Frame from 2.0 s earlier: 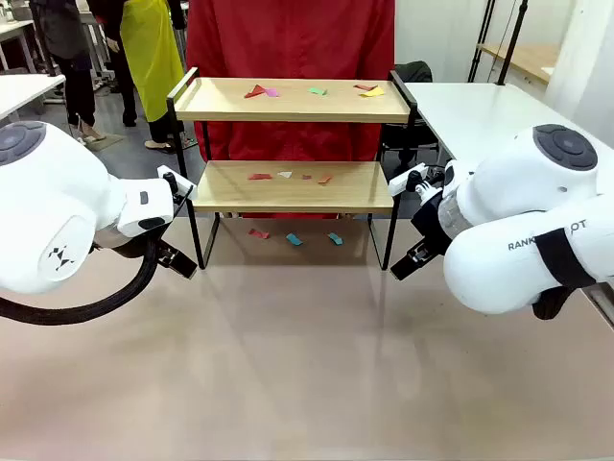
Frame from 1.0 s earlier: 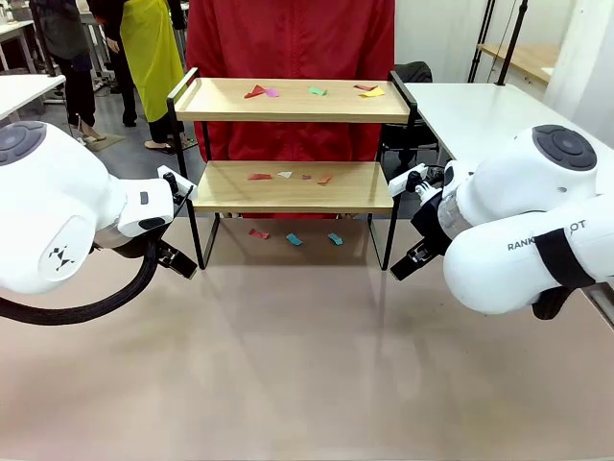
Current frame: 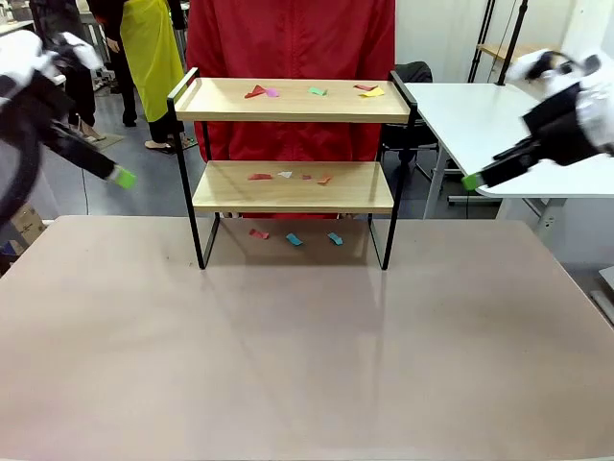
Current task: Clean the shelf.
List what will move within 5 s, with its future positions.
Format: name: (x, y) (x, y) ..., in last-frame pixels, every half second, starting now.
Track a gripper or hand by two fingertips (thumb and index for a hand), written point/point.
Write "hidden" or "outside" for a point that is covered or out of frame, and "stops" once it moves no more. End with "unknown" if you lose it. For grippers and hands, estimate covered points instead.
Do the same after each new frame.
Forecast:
robot's left gripper: (132, 185)/(108, 165) (67, 195)/(67, 173) (67, 200)/(64, 179) (53, 199)/(56, 177) (29, 178)/(41, 151) (22, 163)/(33, 136) (29, 155)/(37, 129) (36, 158)/(43, 133) (42, 164)/(49, 139) (43, 166)/(49, 140) (44, 171)/(51, 145)
robot's right gripper: (495, 164)/(467, 182) (551, 164)/(535, 182) (549, 164)/(532, 182) (562, 154)/(552, 169) (569, 145)/(564, 159) (583, 132)/(579, 147) (590, 125)/(586, 141) (589, 125)/(585, 141) (576, 138)/(574, 153) (569, 144)/(566, 159) (566, 147)/(563, 161)

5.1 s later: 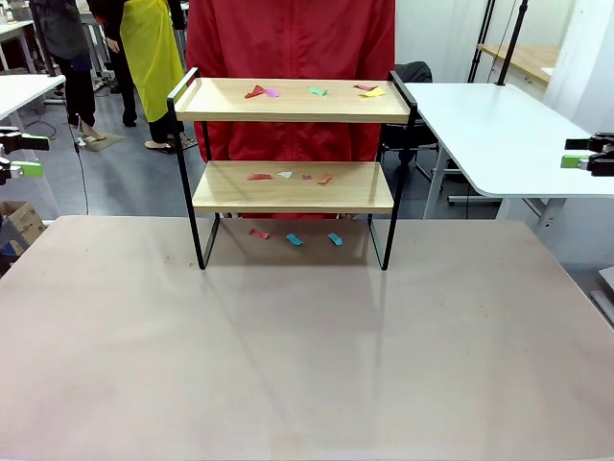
teal microfiber duster: hidden hidden (191, 148) (159, 117) (164, 132) (163, 130) (158, 128) (154, 126) (151, 125) stops
human hand: outside outside (173, 152)/(169, 165) (139, 105)/(141, 129) (144, 128)/(147, 151) (143, 127)/(146, 150) (136, 126)/(140, 149) (132, 125)/(138, 148) (130, 128)/(136, 150) stops
robot's left gripper: (44, 172)/(51, 146) (45, 172)/(51, 146) (45, 172)/(51, 146) (45, 172)/(51, 146) (45, 172)/(51, 146) (44, 172)/(51, 146) (44, 172)/(51, 146) (43, 110)/(39, 88) (86, 50)/(60, 42) (111, 94)/(63, 87) (115, 102)/(67, 95)

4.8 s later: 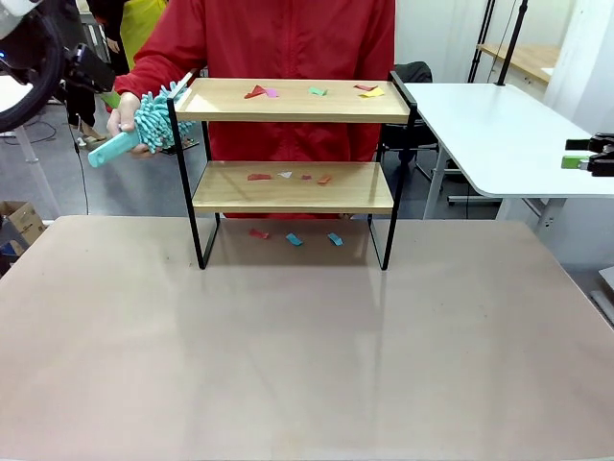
teal microfiber duster: (149, 123) (149, 124) (148, 124) (147, 125) (146, 125) (145, 125) (144, 125) (143, 126) (143, 127) (112, 146) (82, 203)
human hand: (128, 130)/(134, 150) (128, 131)/(134, 151) (127, 131)/(135, 151) (126, 131)/(135, 151) (126, 130)/(134, 151) (126, 130)/(133, 151) (148, 155)/(147, 166) (171, 179)/(160, 181) outside outside outside
robot's left gripper: (117, 105)/(69, 98) (120, 116)/(74, 107) (126, 144)/(82, 132) (133, 154)/(89, 143) (114, 158)/(113, 158) (116, 158)/(112, 157) (111, 155)/(105, 153) (109, 153)/(103, 152) (112, 156)/(105, 155) (89, 161)/(83, 160) outside

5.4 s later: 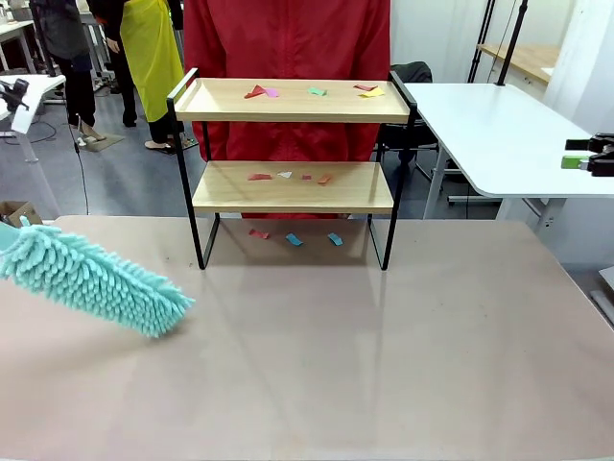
teal microfiber duster: (62, 267) (64, 283) (63, 284) (62, 284) (62, 284) (62, 284) (62, 284) (124, 272) (211, 260) (269, 253) (281, 258)
robot's left gripper: outside outside outside outside outside outside outside outside (95, 240)/(97, 236) (199, 267)/(194, 264) (235, 287)/(229, 285)

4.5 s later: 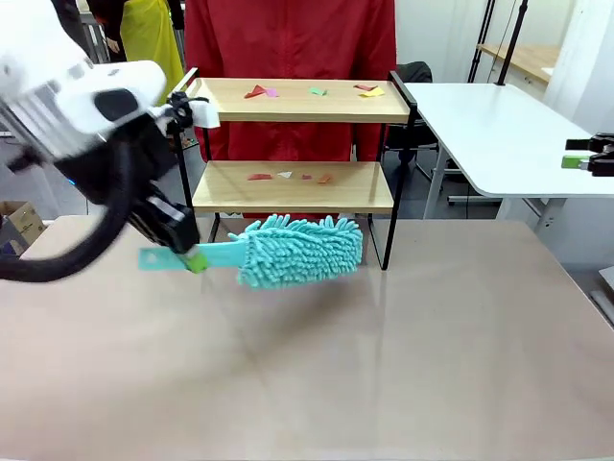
teal microfiber duster: (269, 253) (281, 258) (305, 265) (323, 265) (330, 262) (337, 260) (343, 258) (347, 260) stops
robot's left gripper: (199, 267)/(194, 264) (235, 287)/(229, 285) (249, 289)/(243, 287) (285, 295)/(278, 295) (317, 298)/(310, 299) (331, 292)/(324, 293) (342, 293)/(334, 295) (350, 295)/(343, 296) (358, 304)/(351, 305) stops

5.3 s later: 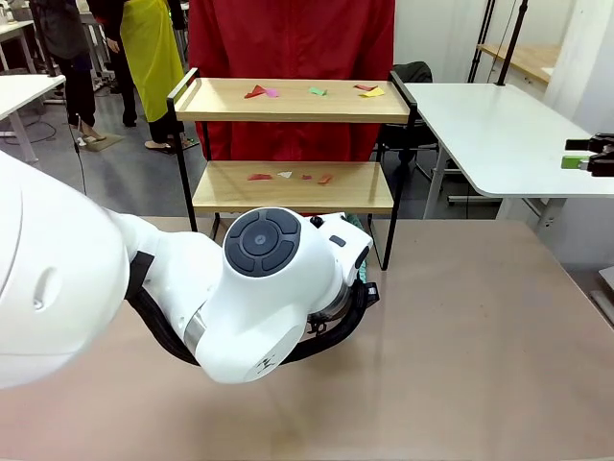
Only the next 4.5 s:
teal microfiber duster: (347, 264) (331, 263) (309, 262) (283, 258) (262, 254) (243, 250) (237, 250) (235, 250) (259, 250) (290, 251)
robot's left gripper: (354, 312)/(347, 313) (335, 312)/(328, 314) (314, 311)/(307, 312) (289, 314)/(282, 315) (264, 306)/(257, 307) (239, 298)/(232, 299) (217, 293)/(210, 293) (221, 294)/(213, 295) (255, 278)/(248, 278) (273, 278)/(266, 277)

